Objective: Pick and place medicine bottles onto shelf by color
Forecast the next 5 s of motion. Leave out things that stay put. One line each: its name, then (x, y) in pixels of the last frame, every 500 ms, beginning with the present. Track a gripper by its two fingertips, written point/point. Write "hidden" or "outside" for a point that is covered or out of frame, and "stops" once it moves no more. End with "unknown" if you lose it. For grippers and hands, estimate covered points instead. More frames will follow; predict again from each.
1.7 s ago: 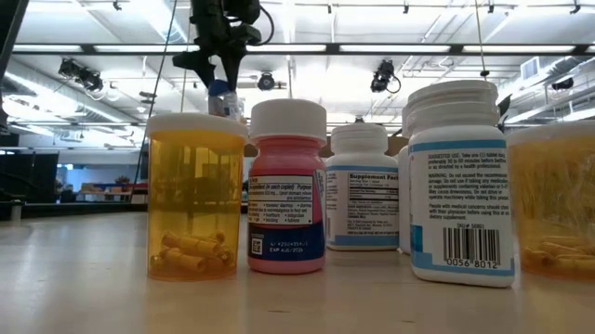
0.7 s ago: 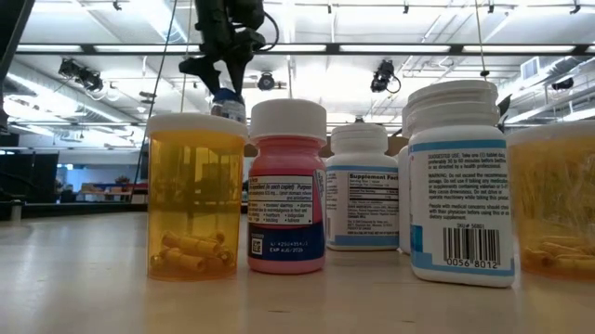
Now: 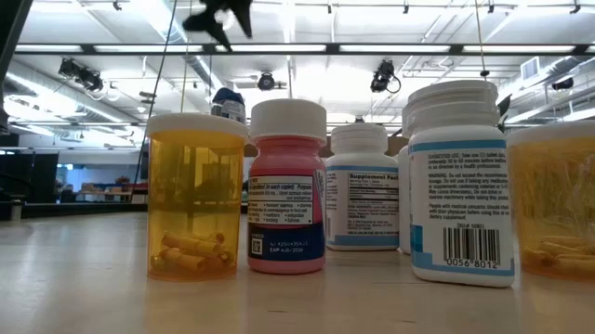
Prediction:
amber pill bottle: (562, 200) (562, 200) (562, 200) (562, 200) (562, 200) (562, 200) (565, 200) (568, 200) (572, 200) (580, 199) (590, 199)
robot's left gripper: (233, 52)/(252, 38) outside outside outside outside outside outside outside outside outside outside
robot's right gripper: outside outside outside/(478, 5) outside/(566, 74) outside/(534, 95) outside/(583, 98) (572, 80)/(524, 135) (588, 92)/(534, 147) (577, 107)/(529, 153) outside/(540, 146) outside/(565, 193)

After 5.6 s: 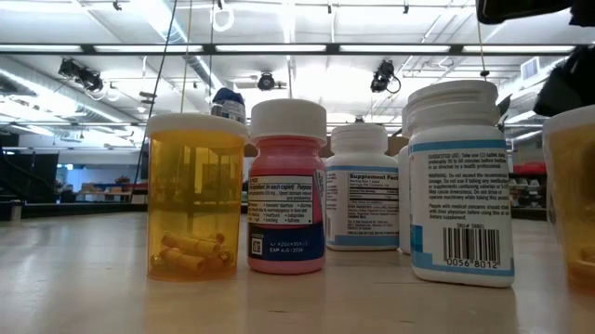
amber pill bottle: (592, 199) (591, 197) (528, 91) (393, 16) (333, 57) (358, 100) (369, 114) (368, 118) (367, 120) (368, 124) (369, 127)
robot's right gripper: outside outside outside/(555, 87) outside/(371, 1) (321, 66)/(341, 77) (354, 106)/(372, 110) (358, 115)/(376, 118) (358, 120)/(375, 123) (357, 120)/(374, 124) (359, 128)/(376, 132) (358, 132)/(375, 136)

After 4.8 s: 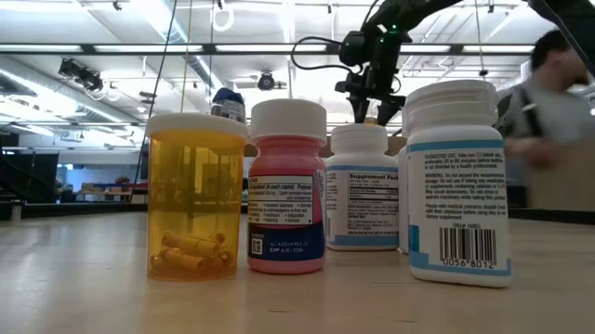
robot's right gripper: (357, 132)/(375, 136) (357, 132)/(376, 136) (357, 108)/(379, 114) (338, 47)/(362, 65) outside/(380, 14) (342, 9)/(383, 66) (356, 45)/(346, 84) (357, 84)/(339, 119) (373, 126)/(354, 150) (360, 129)/(346, 150) (363, 153)/(351, 174)

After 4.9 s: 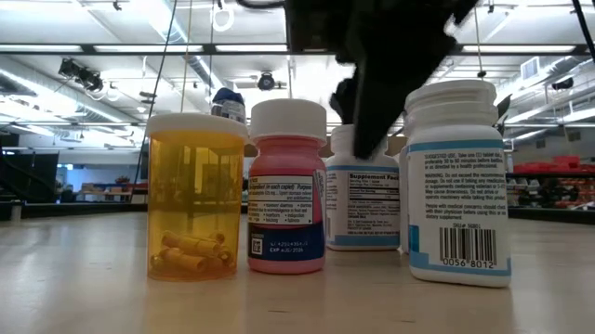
white supplement bottle with blue stripes: (362, 187) (363, 187) (337, 134) (312, 81) (310, 74) (324, 97) (329, 115) (328, 120) stops
robot's right gripper: (365, 149)/(350, 170) (369, 156)/(356, 174) (364, 152)/(356, 168) (303, 57)/(312, 77) (309, 71)/(321, 81) (321, 92)/(331, 98) (321, 109)/(331, 114) (320, 114)/(330, 120) stops

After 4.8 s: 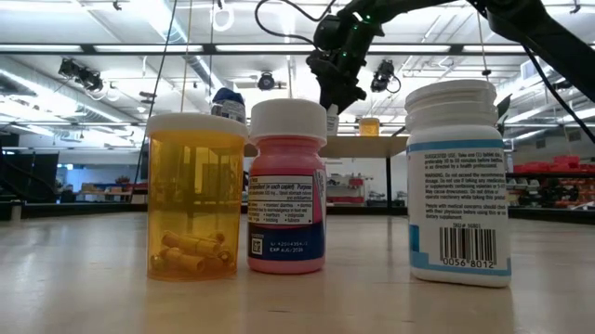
robot's right gripper: (320, 114)/(329, 120) (320, 114)/(329, 120) (320, 113)/(330, 119) (321, 89)/(332, 98) (319, 23)/(333, 47) outside/(404, 44) (455, 59)/(500, 85) (423, 87)/(474, 104) (431, 119)/(492, 136) (428, 116)/(493, 136) (442, 118)/(489, 133)

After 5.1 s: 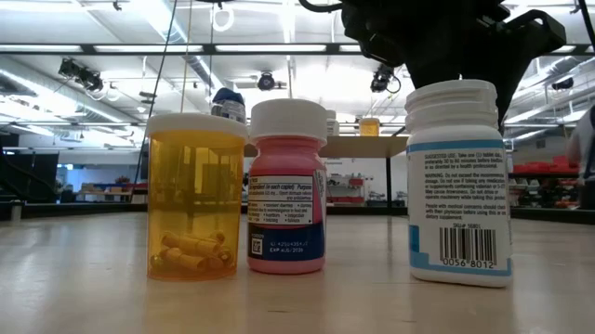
white aspirin bottle with green label: (470, 180) (379, 124) (343, 103) (344, 107) (344, 109) (354, 84) (383, 88) (392, 103) (384, 112) stops
robot's right gripper: (444, 119)/(487, 133) (373, 73)/(411, 94) (337, 66)/(360, 78) (334, 83)/(353, 92) (339, 89)/(357, 98) (350, 66)/(363, 76) (402, 78)/(414, 86) (389, 87)/(402, 94) (380, 94)/(393, 101) (374, 97)/(389, 104) (373, 95)/(389, 104)

